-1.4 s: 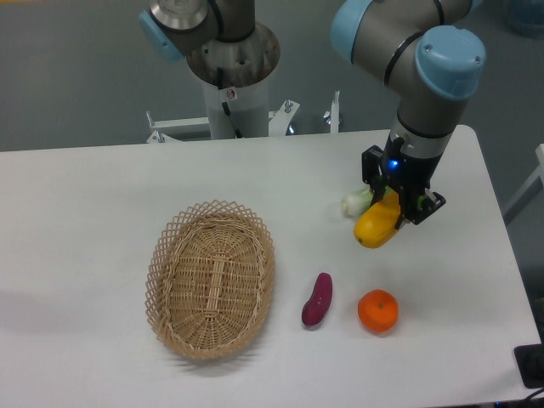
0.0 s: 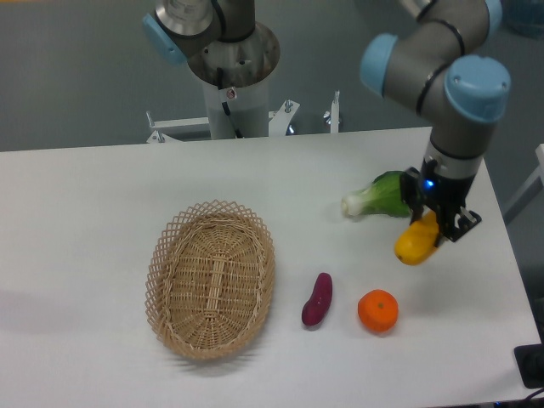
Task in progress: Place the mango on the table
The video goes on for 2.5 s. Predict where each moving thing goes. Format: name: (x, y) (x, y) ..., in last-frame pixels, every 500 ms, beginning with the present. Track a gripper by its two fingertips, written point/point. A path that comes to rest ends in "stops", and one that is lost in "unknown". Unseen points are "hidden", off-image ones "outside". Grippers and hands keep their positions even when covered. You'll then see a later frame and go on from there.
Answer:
yellow mango: (420, 238) (411, 244) (403, 249) (396, 257) stops
gripper: (431, 238)/(417, 226) (437, 258)/(424, 246) (417, 254)/(405, 243) (412, 257)/(395, 241) (440, 264)/(404, 234) (446, 248)/(406, 214)

